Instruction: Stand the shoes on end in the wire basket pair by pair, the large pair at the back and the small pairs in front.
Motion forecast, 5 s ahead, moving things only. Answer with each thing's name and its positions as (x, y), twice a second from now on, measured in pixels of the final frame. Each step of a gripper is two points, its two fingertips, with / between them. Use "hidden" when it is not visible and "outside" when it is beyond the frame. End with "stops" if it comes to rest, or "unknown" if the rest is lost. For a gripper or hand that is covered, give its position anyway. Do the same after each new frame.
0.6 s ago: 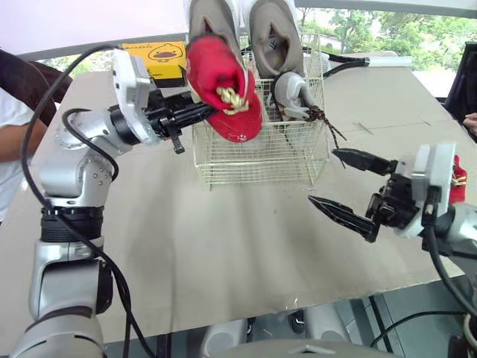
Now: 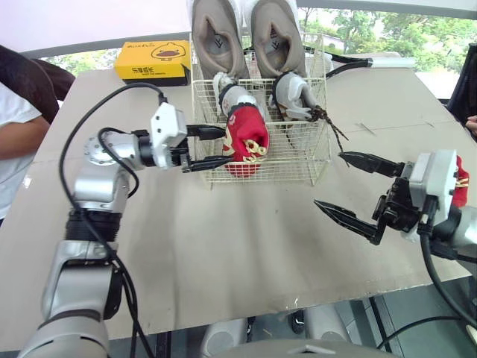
small red shoe with gold laces: (245, 139) (260, 141) (268, 142) (269, 143) (271, 142) (265, 142) (256, 144) (246, 144) (251, 143) (255, 142) (258, 142)
small red shoe with gold laces: (446, 192) (447, 193) (448, 194) (449, 193) (447, 182) (380, 78) (311, 98) (288, 100) (293, 113) (299, 127) (303, 135)
small white shoe with brown laces: (295, 102) (296, 102) (297, 103) (298, 104) (299, 104) (293, 104) (286, 104) stops
left gripper: (228, 132)/(234, 158) (267, 138)/(271, 164) (292, 160)/(295, 189) (300, 195)/(303, 234) (298, 189)/(305, 226) (276, 181)/(285, 213) (247, 183)/(258, 210) (240, 183)/(253, 211) (237, 181)/(250, 207) (233, 178)/(247, 204) (233, 178)/(247, 204)
right gripper: (338, 154)/(313, 201) (404, 155)/(368, 183) (449, 160)/(413, 180) (468, 169)/(443, 194) (458, 176)/(448, 182) (393, 83)/(378, 85) (331, 103)/(316, 107) (310, 105)/(293, 113) (315, 116)/(294, 135) (320, 128)/(296, 157) (315, 126)/(290, 162)

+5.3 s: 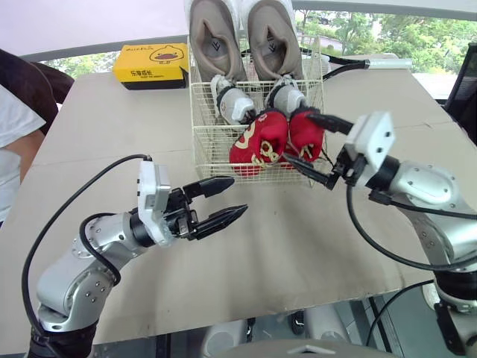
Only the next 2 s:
small red shoe with gold laces: (304, 136) (300, 137) (306, 138) (311, 139) (314, 139)
left gripper: (235, 180)/(248, 206) (230, 183)/(243, 209) (222, 195)/(235, 219) (214, 206)/(227, 229) (209, 213)/(222, 235)
right gripper: (306, 116)/(282, 154) (292, 111)/(277, 153) (321, 140)/(304, 181) (350, 169)/(332, 210) (367, 186)/(349, 227)

